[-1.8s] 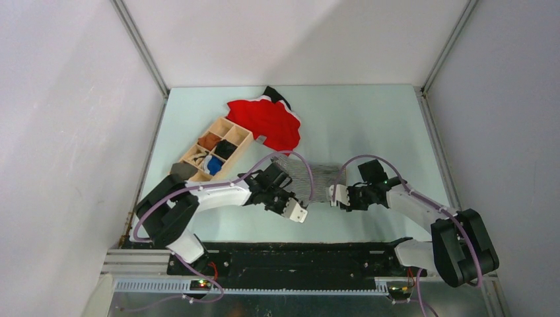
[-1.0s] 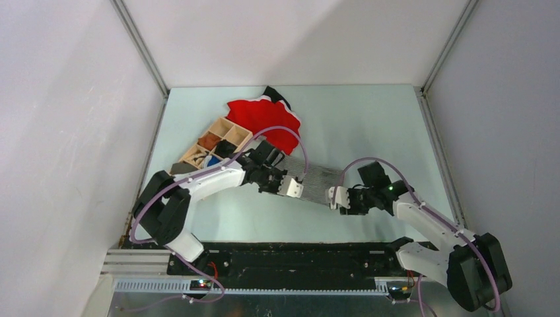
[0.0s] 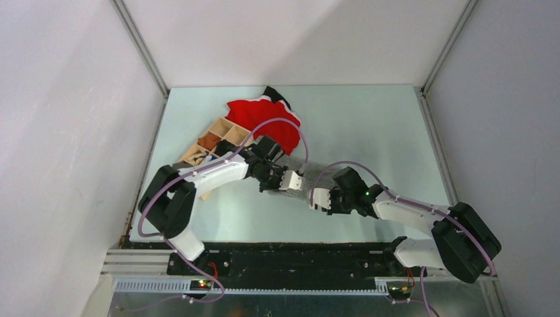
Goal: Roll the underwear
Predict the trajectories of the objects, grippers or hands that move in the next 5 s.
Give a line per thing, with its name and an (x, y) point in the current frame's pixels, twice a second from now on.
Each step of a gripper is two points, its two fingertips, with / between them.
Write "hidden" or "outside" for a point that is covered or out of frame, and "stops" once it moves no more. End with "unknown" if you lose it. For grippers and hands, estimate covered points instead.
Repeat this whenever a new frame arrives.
grey striped underwear: (304, 180) (304, 179) (304, 172) (303, 164) (303, 167) (303, 173) (303, 172) (303, 165) (305, 164) (308, 164) (309, 168)
robot's left gripper: (280, 190)/(280, 190) (280, 182)/(280, 182) (278, 140)/(278, 140) (277, 118)/(277, 118) (271, 135)/(271, 135) (269, 164)/(269, 164) (273, 173)/(273, 173) (275, 142)/(275, 142) (276, 126)/(276, 126) (277, 156)/(277, 156) (284, 181)/(284, 181)
robot's right gripper: (332, 206)/(332, 204) (340, 196)/(340, 196) (338, 153)/(338, 153) (335, 123)/(335, 123) (331, 134)/(331, 134) (326, 160)/(326, 160) (333, 155)/(333, 155) (334, 124)/(334, 124) (335, 111)/(335, 111) (336, 126)/(336, 126) (343, 167)/(343, 167)

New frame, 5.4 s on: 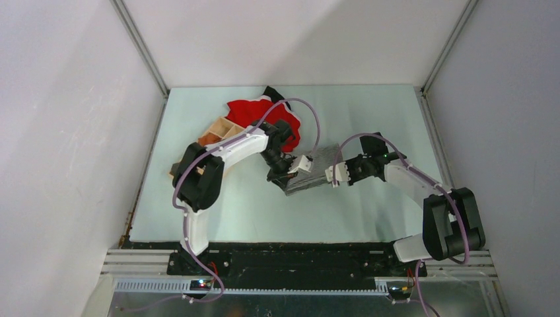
grey striped underwear: (310, 169) (310, 169) (310, 169) (310, 169) (310, 169) (310, 169) (310, 169) (310, 170) (310, 170) (309, 172) (308, 181)
robot's left gripper: (286, 190)/(286, 190) (288, 193)/(288, 193) (287, 191)/(287, 193) (276, 156)/(283, 166) (267, 150)/(280, 155) (267, 150)/(278, 155) (273, 154)/(278, 156) (274, 155)/(278, 157) (275, 154)/(278, 156) (278, 159)/(278, 159) (272, 151)/(278, 155)
robot's right gripper: (345, 170)/(345, 170) (346, 179)/(346, 179) (344, 182)/(344, 182) (353, 159)/(358, 146) (341, 149)/(350, 142) (337, 144)/(343, 139) (336, 148)/(341, 143) (332, 149)/(338, 144) (336, 148)/(338, 147) (338, 158)/(338, 158) (343, 164)/(349, 159)

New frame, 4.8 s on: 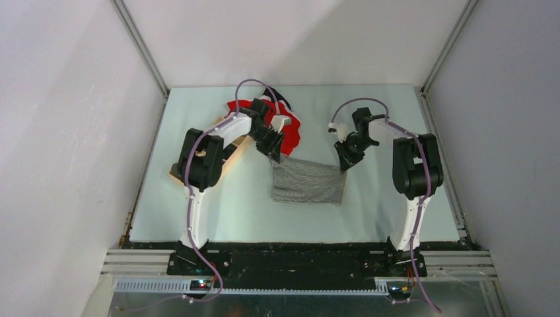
robot's left gripper: (275, 159)/(279, 161) (254, 114)/(270, 133) (275, 167)/(275, 177) (272, 196)/(267, 202) (274, 196)/(268, 203) (275, 197)/(269, 205) (276, 201)/(270, 206) (274, 194)/(267, 202) (280, 196)/(273, 207) (281, 196)/(278, 201) (277, 197)/(277, 197)
robot's right gripper: (342, 171)/(344, 170) (344, 151)/(360, 133) (333, 202)/(332, 194) (337, 210)/(336, 205) (339, 205)/(338, 200) (339, 212)/(338, 203) (338, 208)/(337, 199) (336, 200)/(335, 195) stops

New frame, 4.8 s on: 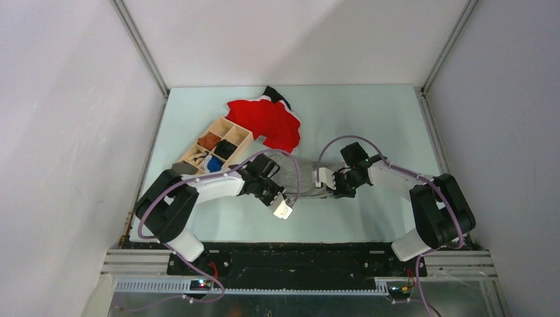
robot's left gripper: (279, 196)/(279, 196) (275, 194)/(275, 194) (278, 191)/(278, 191) (282, 179)/(282, 179) (286, 170)/(286, 170) (289, 156)/(288, 160) (283, 137)/(287, 146) (277, 164)/(286, 167) (288, 177)/(295, 178) (291, 172)/(297, 173) (284, 156)/(290, 158)
robot's right gripper: (335, 196)/(335, 196) (340, 206)/(340, 206) (341, 205)/(341, 205) (342, 191)/(342, 191) (345, 183)/(345, 183) (345, 179)/(345, 179) (346, 170)/(352, 173) (337, 169)/(349, 158) (336, 169)/(344, 162) (338, 186)/(345, 184) (338, 195)/(339, 195)

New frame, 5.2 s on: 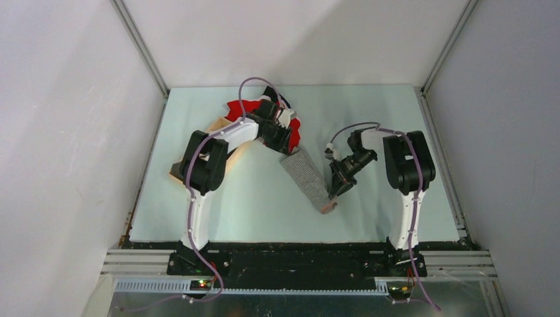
robot's left gripper: (283, 151)/(288, 153) (284, 141)/(289, 153) (301, 209)/(295, 221) (313, 209)/(308, 219) (317, 211)/(313, 219) (314, 215)/(313, 217) (309, 210)/(309, 210) (306, 211)/(306, 211) (304, 212)/(304, 212) stops
robot's right gripper: (330, 198)/(331, 198) (318, 196)/(331, 203) (330, 180)/(335, 178) (332, 203)/(334, 204) (327, 207)/(329, 208) (326, 206)/(329, 208) (323, 202)/(328, 191) (315, 232)/(312, 210) (313, 226)/(311, 207) (313, 222)/(312, 206) (311, 212)/(311, 205)

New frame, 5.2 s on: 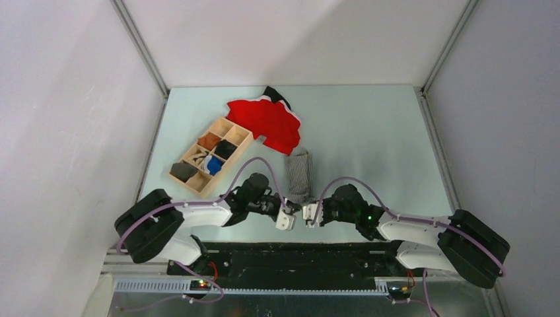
grey striped underwear: (299, 180) (299, 187) (301, 188) (302, 188) (301, 194) (301, 194) (300, 193) (300, 193) (301, 201) (299, 198) (297, 196)
robot's left gripper: (301, 209)/(301, 209) (298, 210)/(298, 210) (303, 209)/(303, 209) (306, 203)/(306, 203) (302, 215)/(302, 215) (303, 216)/(303, 216) (304, 213)/(304, 213) (301, 208)/(301, 212) (270, 178)/(277, 186) (282, 212)/(280, 228) (293, 214)/(289, 227)
robot's right gripper: (310, 205)/(310, 204) (311, 214)/(311, 214) (313, 212)/(313, 212) (316, 221)/(314, 208) (317, 219)/(315, 202) (313, 232)/(309, 208) (307, 224)/(304, 208) (307, 216)/(307, 216) (302, 221)/(302, 221) (301, 215)/(301, 215) (298, 212)/(298, 212)

